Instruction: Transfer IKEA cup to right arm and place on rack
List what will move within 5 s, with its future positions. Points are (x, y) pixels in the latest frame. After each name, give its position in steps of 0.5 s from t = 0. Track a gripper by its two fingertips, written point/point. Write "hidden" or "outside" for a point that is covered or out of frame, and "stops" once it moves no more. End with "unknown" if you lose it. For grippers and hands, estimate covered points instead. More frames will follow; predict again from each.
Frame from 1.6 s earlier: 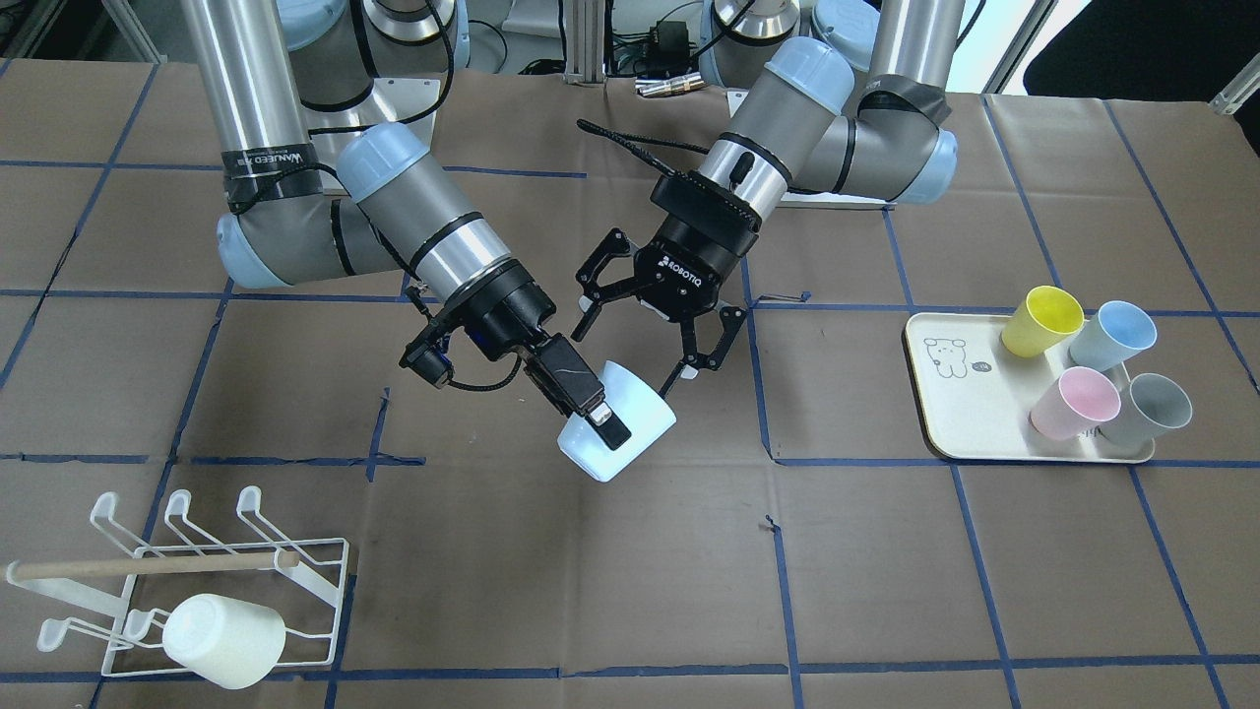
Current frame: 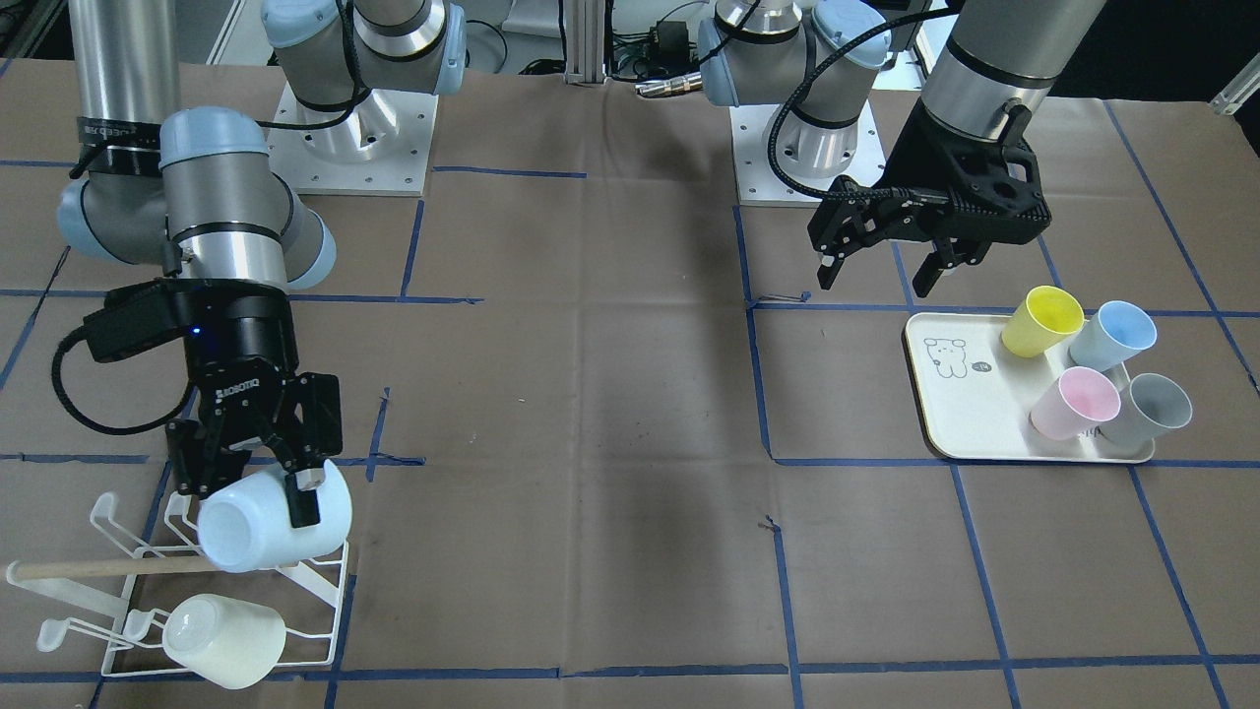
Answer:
pale blue cup: (274, 518) (181, 552) (88, 586) (10, 617) (14, 630) (23, 637) (38, 636) (66, 638) (92, 640) stops
robot's right gripper: (300, 523)/(235, 542) (86, 542)/outside (33, 567)/outside outside outside (16, 653)/outside (37, 652)/outside (51, 647)/outside (67, 637)/outside (50, 637)/outside outside

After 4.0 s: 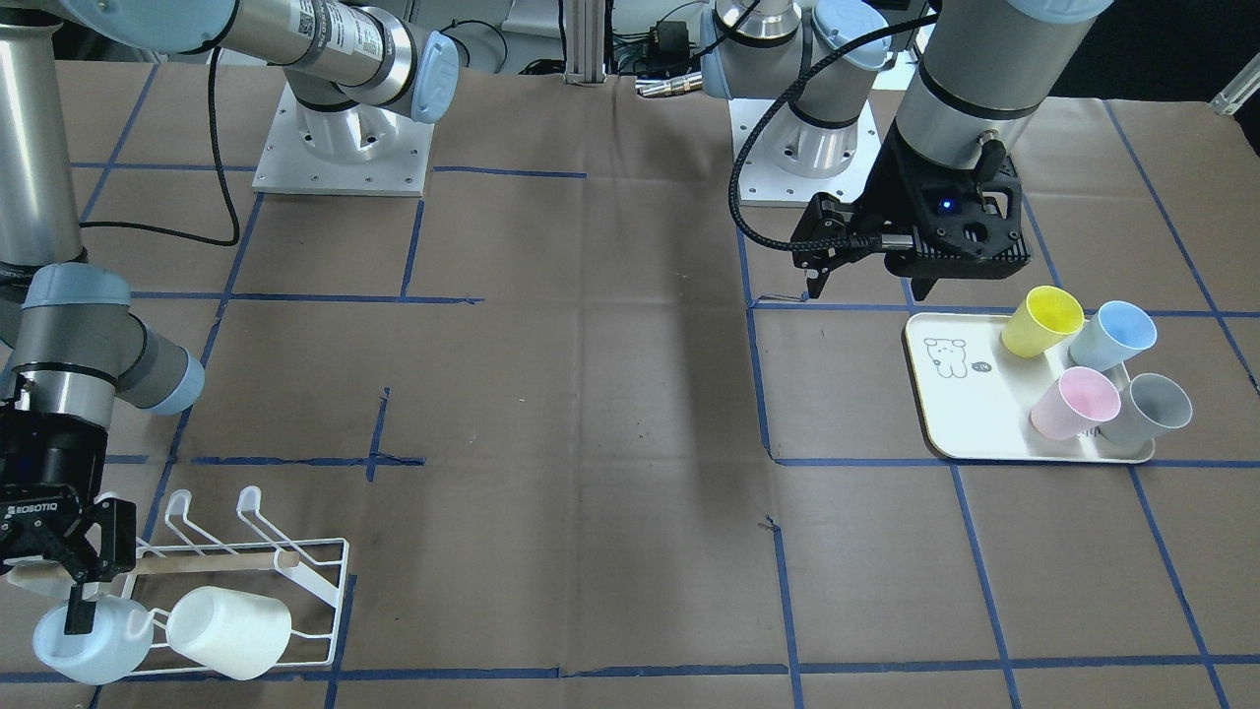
robot's right gripper: (67, 638)/outside (51, 637)/outside outside outside (41, 491)/outside (122, 393)/(4, 394) (182, 291)/(72, 296) (236, 217)/(137, 224) (340, 184)/(246, 200) (417, 185)/(326, 199) (415, 192)/(323, 202)

